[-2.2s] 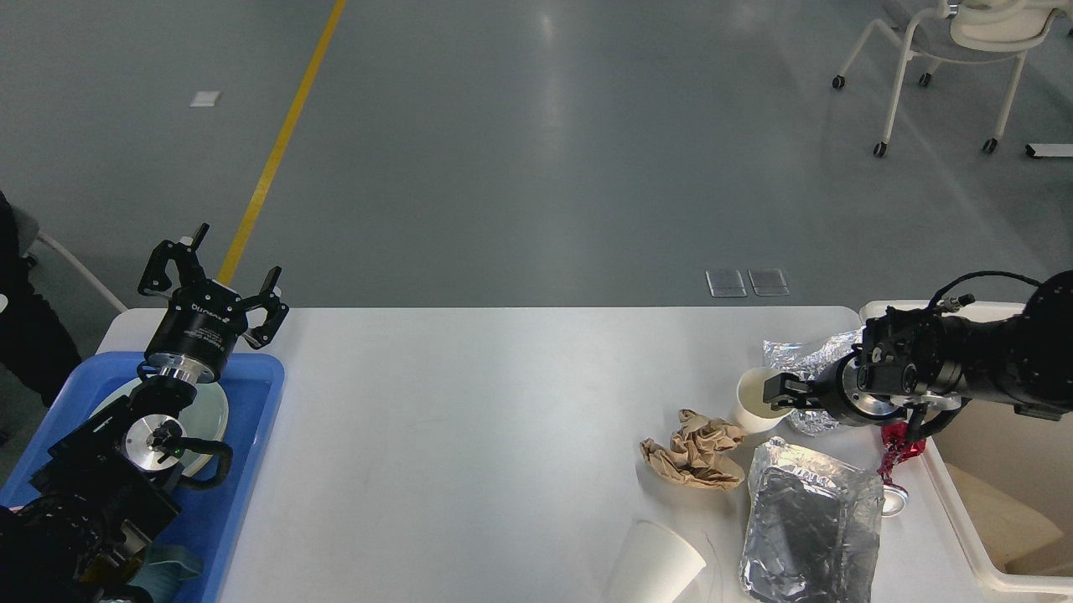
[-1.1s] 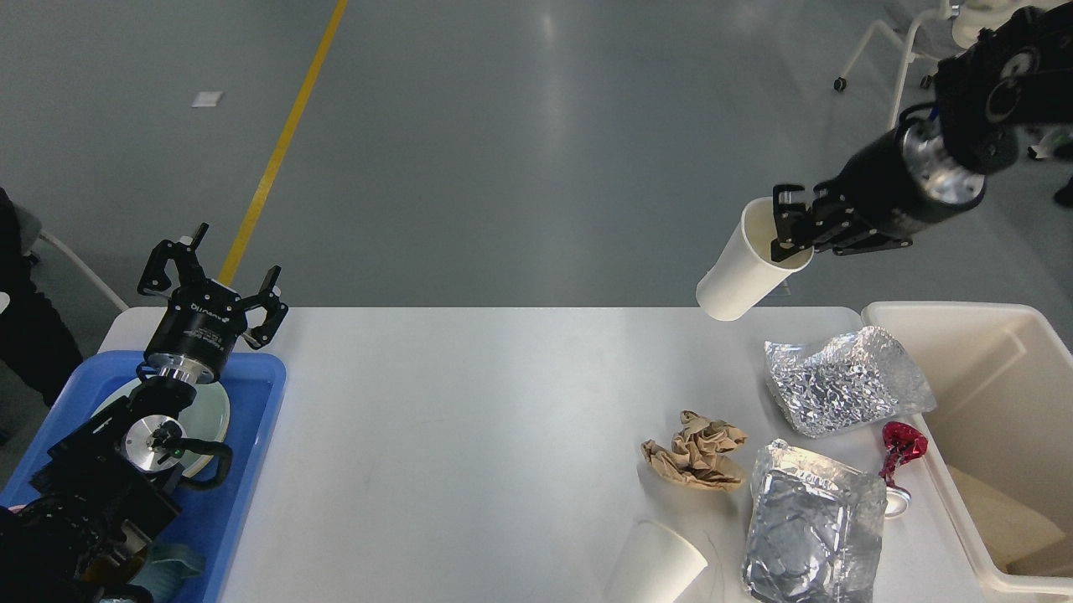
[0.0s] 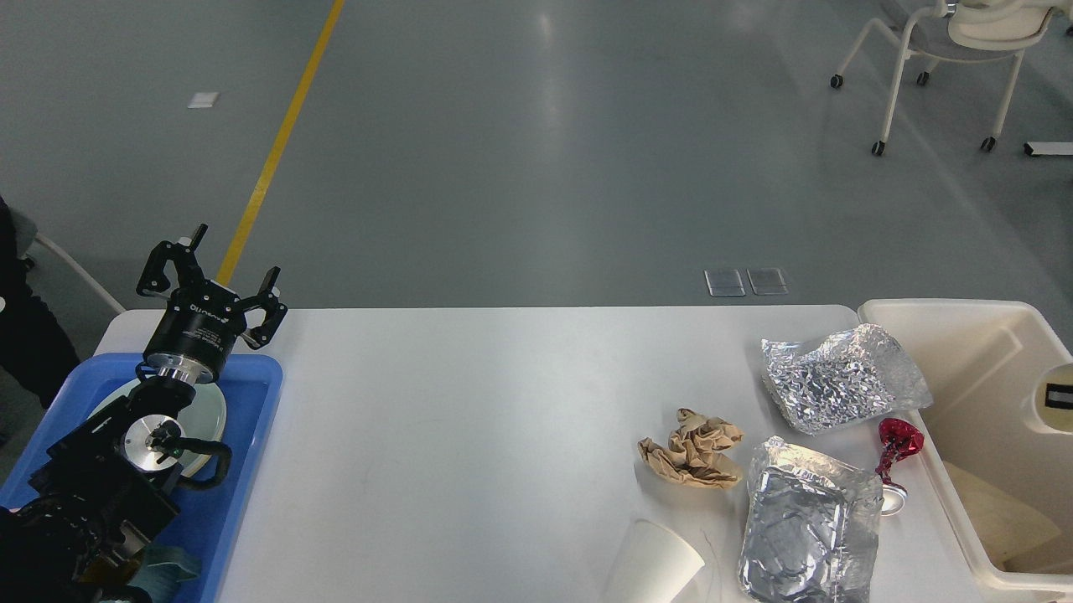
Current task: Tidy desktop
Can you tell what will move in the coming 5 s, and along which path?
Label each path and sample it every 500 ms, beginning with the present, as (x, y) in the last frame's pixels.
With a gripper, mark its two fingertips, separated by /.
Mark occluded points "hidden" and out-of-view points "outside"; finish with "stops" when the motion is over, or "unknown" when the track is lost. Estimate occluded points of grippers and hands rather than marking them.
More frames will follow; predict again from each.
aluminium foil tray: (813, 526) (813, 526) (813, 526) (813, 526) (813, 526) (813, 526) (830, 453) (853, 354) (926, 267) (1037, 247) (1061, 382)
robot's right gripper: outside (981, 396)/(1061, 408) (796, 299)/(873, 324) (771, 295)/(865, 307) (828, 510)/(909, 527) (832, 533)/(891, 541) (845, 524)/(845, 524) (871, 490)/(871, 490) (954, 242)/(954, 242) outside outside

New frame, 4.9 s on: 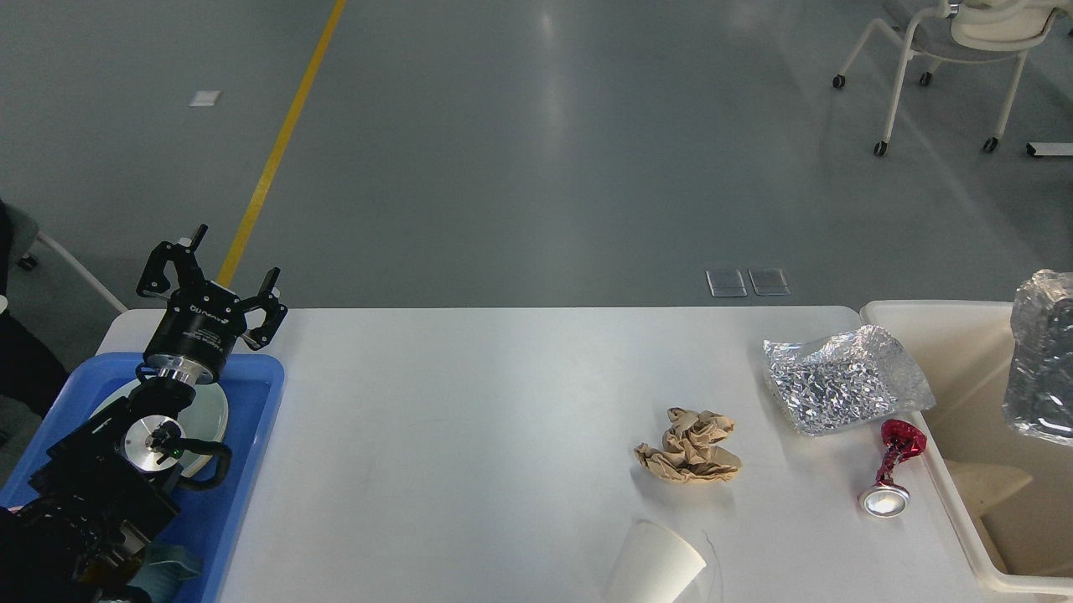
aluminium foil tray: (1070, 362) (1033, 448) (1014, 510) (1011, 518) (1005, 524) stops
crushed red can: (894, 467) (894, 467) (894, 467) (894, 467) (894, 467) (894, 467) (894, 467) (894, 467) (894, 467) (890, 461) (927, 379)
robot's right gripper: outside outside (1019, 377)/outside (885, 283)/(967, 281) (763, 362)/(858, 364) (830, 362)/(913, 363) (850, 463)/(924, 477) (849, 445)/(919, 460) (863, 449)/(901, 460) (886, 453)/(886, 453) (935, 413)/(935, 413)

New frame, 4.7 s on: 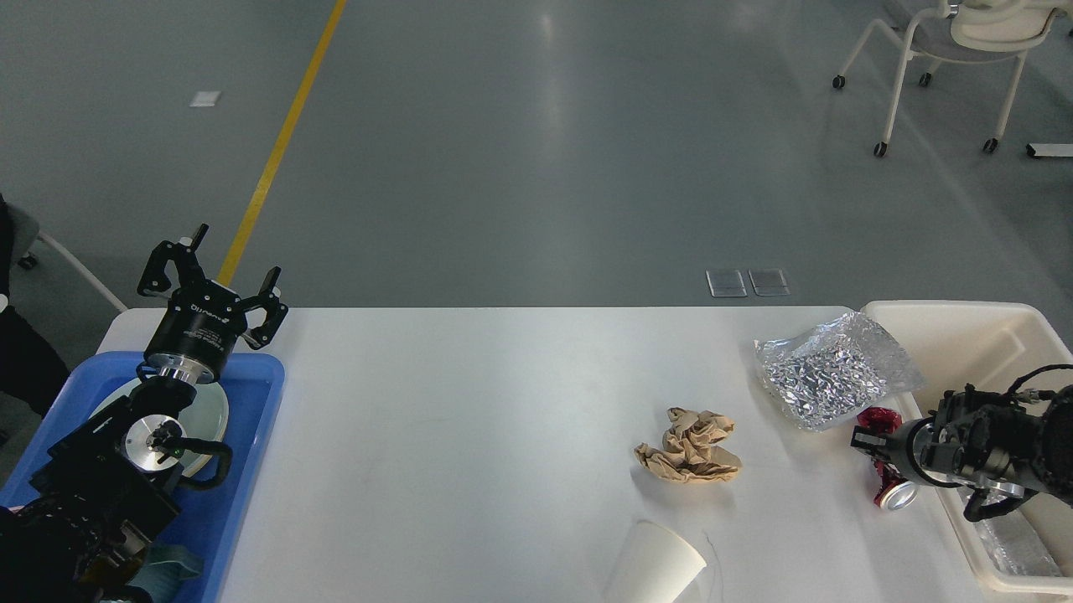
crushed red can: (887, 457) (961, 313) (1041, 226) hidden (1028, 425) hidden hidden hidden hidden hidden hidden
robot's right gripper: (882, 452)/(882, 452) (1017, 328)/(1017, 328) (992, 203)/(992, 203) outside (1001, 405)/outside (974, 389)/(1050, 409) (816, 275)/(901, 291) (826, 198)/(916, 209) (841, 328)/(901, 360) (835, 381)/(854, 398) (860, 403)/(860, 403)

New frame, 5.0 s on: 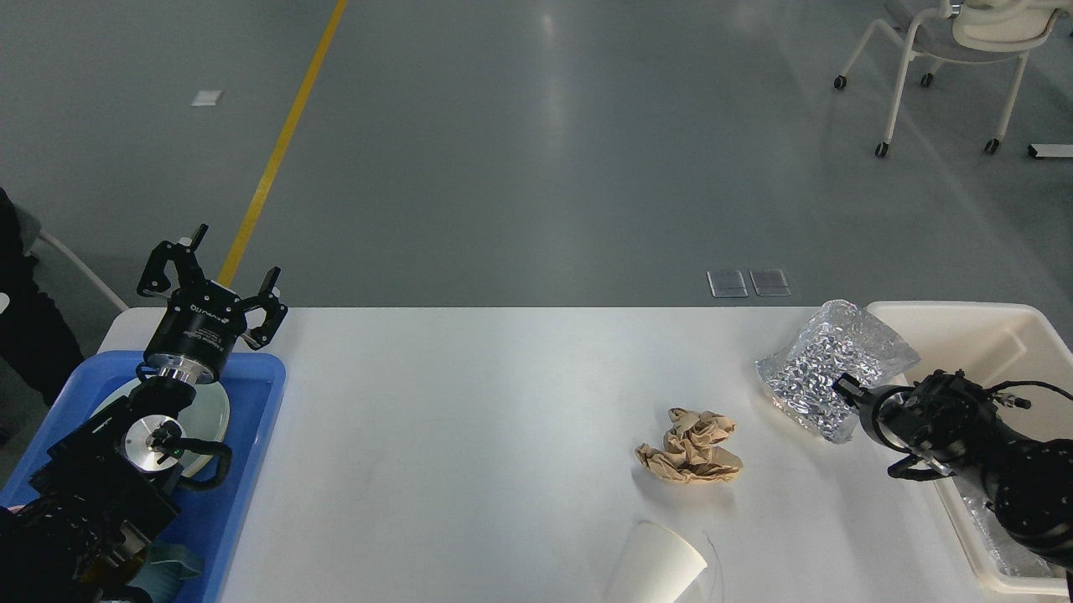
crinkled silver foil: (835, 368) (924, 251) (1013, 134) (1071, 336) (1010, 403) (952, 461) (947, 452) (942, 443) (939, 439) (939, 439) hidden
robot's right gripper: (859, 403)/(859, 403) (937, 248)/(937, 248) (1045, 65)/(1045, 65) outside (1040, 405)/outside (1021, 320)/outside (819, 272)/(915, 273) (732, 244)/(814, 249) (668, 379)/(731, 387) (670, 418)/(732, 426) (670, 432)/(725, 441)

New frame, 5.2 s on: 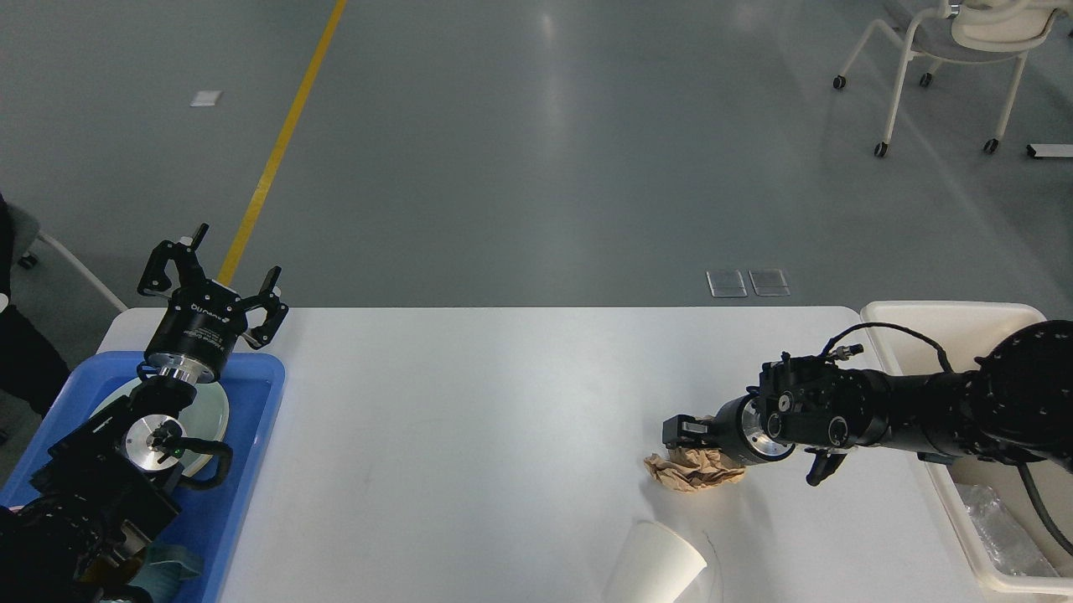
crumpled brown paper: (696, 461) (722, 379) (825, 146) (921, 226) (978, 345) (993, 417) hidden hidden hidden hidden hidden
robot's right gripper: (679, 438)/(706, 442) (713, 379)/(713, 379) (784, 118)/(784, 118) (1043, 172)/(1043, 172) (1003, 389)/outside (994, 380)/(1071, 404) (997, 223)/outside (750, 154)/(836, 147) (671, 302)/(754, 295) (660, 515)/(731, 520) (691, 570)/(760, 575)

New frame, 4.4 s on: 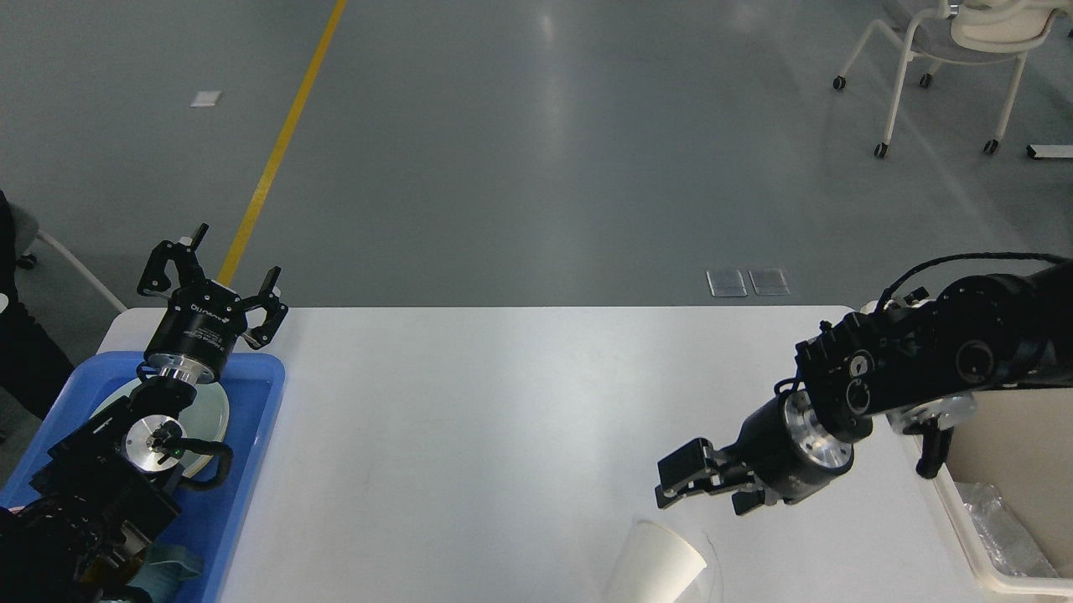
white paper cup: (654, 568) (654, 570) (655, 573) (666, 581) (695, 558) (801, 383) (898, 234) (1004, 417) hidden hidden hidden
robot's right gripper: (657, 487)/(728, 494) (693, 566)/(763, 569) (638, 552)/(704, 574) (628, 551)/(691, 578) (674, 535)/(674, 535) (776, 359)/(776, 359) (910, 135)/(910, 135) (1042, 312)/(1069, 315) (962, 414)/(1038, 426) (952, 269)/(1020, 292) (882, 31)/(814, 88)

